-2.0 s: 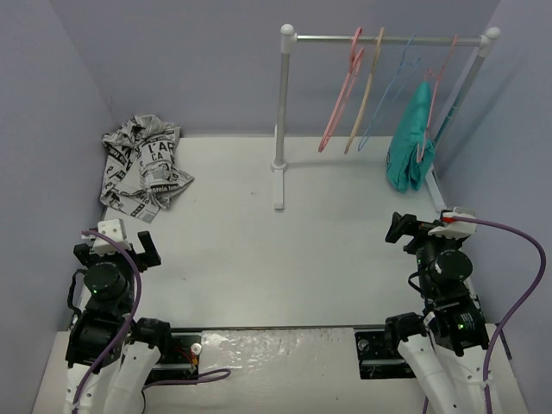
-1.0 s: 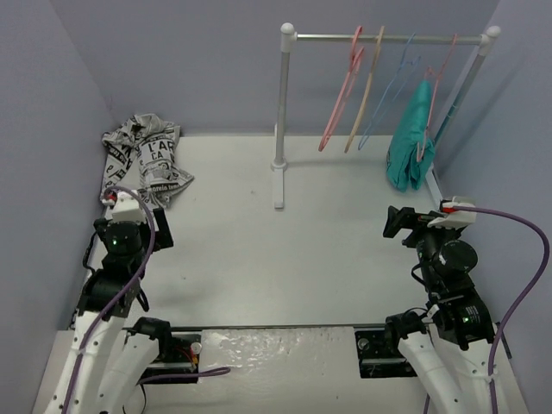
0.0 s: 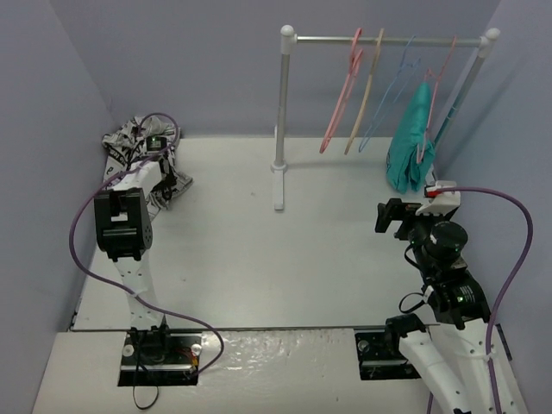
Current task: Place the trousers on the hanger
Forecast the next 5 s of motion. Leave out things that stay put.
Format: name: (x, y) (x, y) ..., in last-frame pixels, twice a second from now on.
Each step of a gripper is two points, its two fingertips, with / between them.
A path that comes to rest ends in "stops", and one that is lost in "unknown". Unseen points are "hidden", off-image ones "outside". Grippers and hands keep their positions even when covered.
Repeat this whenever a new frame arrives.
newspaper-print trousers: (144, 168) (168, 177) (218, 212) (222, 214) (222, 214) (220, 214) (233, 216) (249, 218) (255, 219) (255, 219) (267, 207)
robot's left gripper: (161, 187)/(166, 185) (235, 162)/(236, 162) (244, 197)/(268, 196) (217, 193)/(243, 191) (179, 227)/(205, 221) (171, 228)/(196, 221) (166, 232)/(188, 223) (157, 246)/(172, 237) (156, 244)/(170, 234) (154, 233)/(156, 231) (115, 182)/(115, 182)
robot's right gripper: (379, 203)/(414, 203) (367, 196)/(401, 192) (344, 201)/(373, 196) (305, 224)/(333, 224) (307, 238)/(331, 243) (318, 246)/(320, 247) (391, 216)/(391, 216) (397, 224)/(397, 224) (396, 222)/(396, 223) (397, 222)/(397, 222) (415, 199)/(415, 199)

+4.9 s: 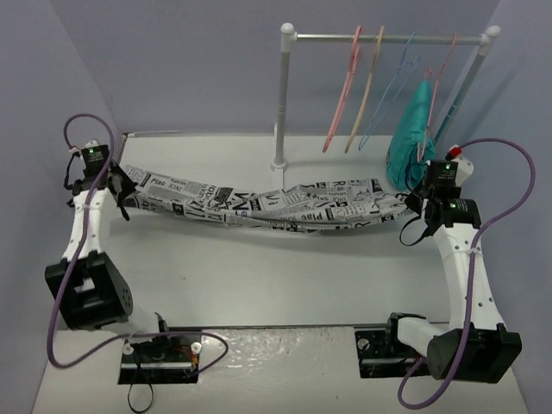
newspaper-print trousers: (268, 207) (262, 211) (270, 233) (276, 248) stops
robot's left gripper: (129, 191)/(129, 191) (118, 174)/(118, 174) (128, 241)/(128, 241) (112, 262)/(132, 242) (163, 261)/(181, 245) (172, 255)/(183, 237) (158, 227)/(171, 210) (138, 207)/(151, 191) (132, 199)/(146, 187) (138, 190)/(138, 190) (112, 167)/(112, 166)
robot's right gripper: (412, 201)/(412, 201) (421, 193)/(421, 193) (423, 225)/(423, 226) (413, 219)/(442, 240) (372, 233)/(394, 248) (380, 237)/(397, 259) (382, 225)/(403, 245) (387, 208)/(410, 225) (386, 210)/(411, 227) (384, 213)/(409, 229) (371, 212)/(394, 226)

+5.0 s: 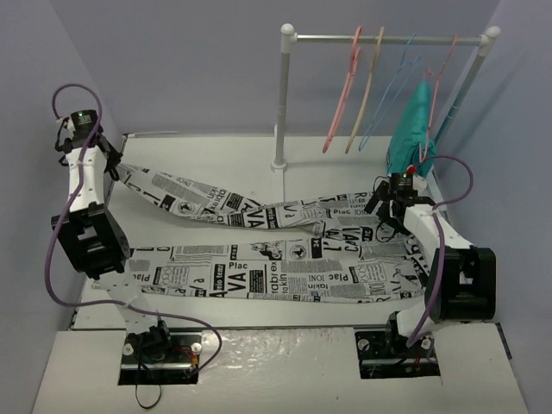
robot's left gripper: (112, 166)/(112, 166) (87, 181)/(87, 181) (100, 216)/(101, 216) (96, 175)/(103, 171) (128, 214)/(139, 206) (149, 220)/(157, 211) (150, 216)/(153, 213) (151, 216)/(151, 216) (118, 189)/(118, 189) (149, 190)/(149, 190) (155, 184)/(162, 181)
robot's right gripper: (371, 212)/(394, 226) (373, 221)/(395, 235) (335, 213)/(360, 216) (325, 220)/(351, 219) (322, 221)/(349, 218) (324, 231)/(351, 227) (324, 228)/(353, 225) (326, 228)/(356, 224) (327, 219)/(358, 214) (324, 221)/(354, 216) (341, 205)/(368, 211)

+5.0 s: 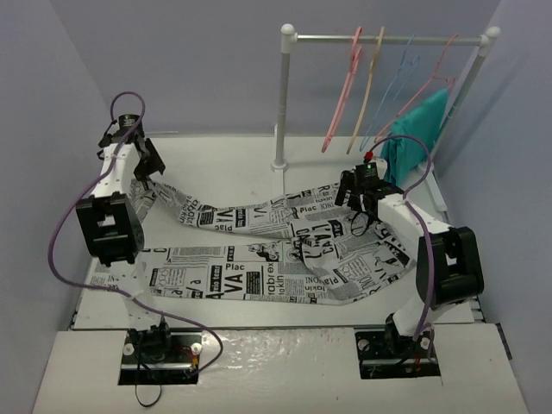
newspaper-print trousers: (267, 248) (269, 248) (272, 247) (276, 246) (276, 246) (275, 247) (278, 245) (276, 241) (278, 244) (280, 246) (282, 248)
teal garment on pink hanger: (413, 136) (417, 133) (416, 131) (405, 131) (408, 133) (409, 133) (407, 132) (399, 130) (404, 133) (410, 135) (414, 137)
robot's left gripper: (153, 177)/(161, 174) (152, 202)/(164, 196) (149, 205)/(161, 198) (145, 220)/(155, 212) (154, 212)/(157, 209) (126, 207)/(126, 207) (112, 213)/(112, 213) (112, 208)/(124, 203) (147, 227)/(168, 216) (170, 274)/(189, 260) (166, 256)/(186, 244)
robot's right gripper: (342, 201)/(367, 208) (349, 193)/(373, 201) (382, 207)/(382, 207) (393, 212)/(393, 212) (392, 212)/(393, 212) (403, 202)/(404, 202) (416, 195)/(416, 195) (408, 189)/(426, 199) (375, 206)/(394, 219) (379, 235)/(395, 257) (388, 229)/(409, 250)

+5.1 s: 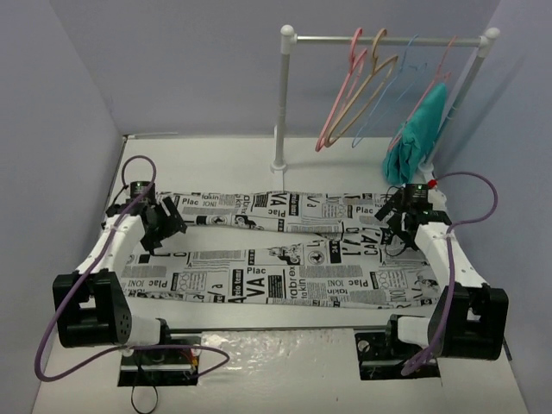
robot's left gripper: (164, 243)/(183, 232) (136, 200)/(152, 192) (134, 194)/(151, 189) (145, 193)/(145, 193) (143, 193)/(143, 193) (134, 177)/(134, 177) (126, 153)/(126, 153) (122, 160)/(122, 160) (132, 174)/(132, 174) (123, 167)/(140, 160) (127, 197)/(149, 184)
robot's right gripper: (382, 219)/(404, 238) (364, 214)/(390, 225) (359, 220)/(386, 229) (357, 216)/(382, 224) (334, 217)/(349, 217) (326, 203)/(340, 203) (327, 190)/(341, 192) (333, 189)/(348, 191) (334, 188)/(349, 190) (341, 190)/(359, 193) (354, 207)/(376, 215)

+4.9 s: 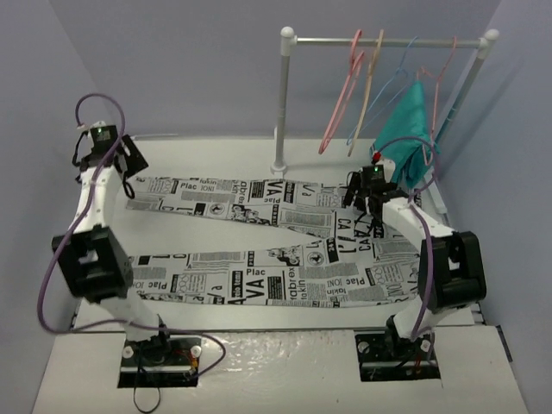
newspaper-print trousers: (283, 240) (283, 240) (281, 238) (278, 231) stops
robot's left gripper: (119, 178)/(141, 166) (161, 274)/(182, 259) (164, 272)/(184, 257) (155, 249)/(172, 233) (144, 233)/(162, 215) (139, 263)/(154, 243) (137, 259)/(150, 242) (144, 251)/(144, 251) (144, 249)/(144, 249) stops
robot's right gripper: (351, 198)/(372, 205) (362, 233)/(386, 246) (361, 247)/(383, 261) (357, 231)/(378, 244) (364, 213)/(389, 226) (367, 227)/(394, 242) (366, 227)/(393, 242) (366, 230)/(392, 246) (373, 250)/(396, 271) (382, 262)/(400, 287) (386, 264)/(394, 276)

